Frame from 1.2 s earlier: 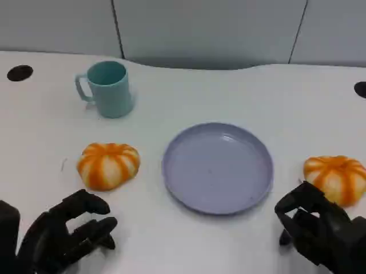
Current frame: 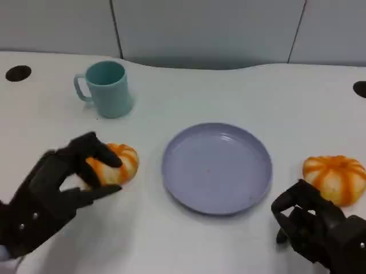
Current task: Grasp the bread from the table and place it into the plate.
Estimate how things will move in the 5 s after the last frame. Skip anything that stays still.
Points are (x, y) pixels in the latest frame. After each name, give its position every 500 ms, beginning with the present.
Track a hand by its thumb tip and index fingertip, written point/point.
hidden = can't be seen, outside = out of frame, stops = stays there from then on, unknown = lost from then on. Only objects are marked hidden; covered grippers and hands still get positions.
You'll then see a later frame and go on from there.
orange striped bread: (109, 166) (109, 166) (109, 166) (110, 162) (114, 156) (117, 150) (141, 129) (203, 138) (209, 152) (207, 157) (208, 161)
left black robot hand: (120, 188)/(120, 164) (112, 185)/(125, 133) (112, 178)/(120, 132) (118, 174)/(118, 141) (120, 168)/(119, 138) (121, 162)/(120, 135) (151, 149)/(145, 111) (201, 160)/(206, 122) (203, 167)/(216, 138) (193, 162)/(208, 123) (185, 154)/(199, 99)
right black robot hand: (276, 214)/(274, 208) (271, 213)/(270, 207) (269, 216)/(268, 210) (270, 217)/(268, 212) (271, 216)/(270, 211) (272, 215)/(271, 210) (270, 215)/(269, 209) (266, 216)/(265, 210) stops

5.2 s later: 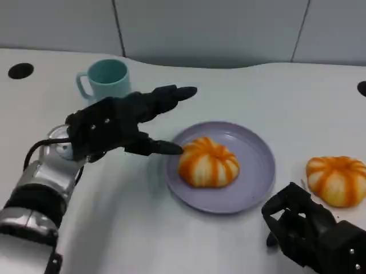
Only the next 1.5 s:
left black robot hand: (181, 151)/(196, 90) (148, 160)/(138, 123) (132, 183)/(120, 158) (120, 209)/(111, 194)

